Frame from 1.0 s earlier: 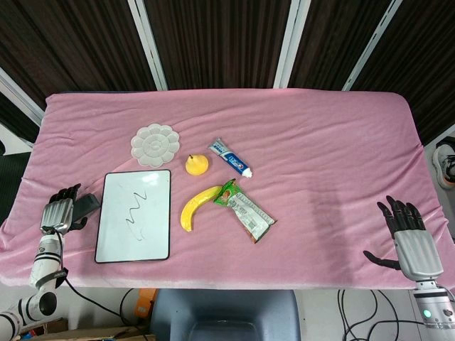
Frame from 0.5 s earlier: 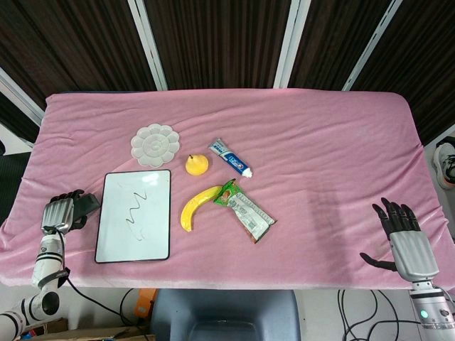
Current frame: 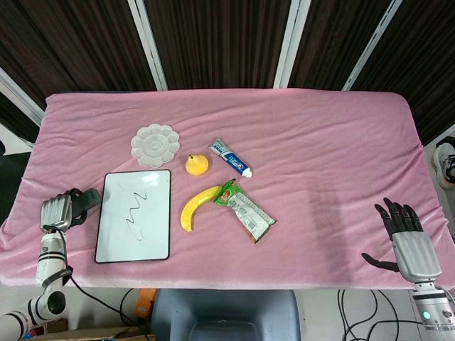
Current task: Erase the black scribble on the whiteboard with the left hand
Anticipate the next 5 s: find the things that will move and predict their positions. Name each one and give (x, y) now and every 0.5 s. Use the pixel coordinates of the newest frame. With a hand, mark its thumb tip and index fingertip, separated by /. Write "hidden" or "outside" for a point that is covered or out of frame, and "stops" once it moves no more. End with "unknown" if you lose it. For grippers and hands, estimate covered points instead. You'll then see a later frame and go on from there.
dark gray whiteboard eraser: (85, 202) (120, 215) (127, 223) (121, 215) (123, 209) (139, 208) (142, 200) (129, 188) (120, 181) (97, 188) (85, 198)
left robot hand: (85, 211)/(81, 193) (117, 224)/(117, 204) (124, 233)/(126, 213) (118, 225)/(119, 206) (122, 219)/(121, 199) (137, 217)/(138, 198) (140, 209)/(140, 189) (128, 198)/(126, 178) (120, 191)/(117, 170) (97, 198)/(92, 178) (85, 208)/(78, 182)

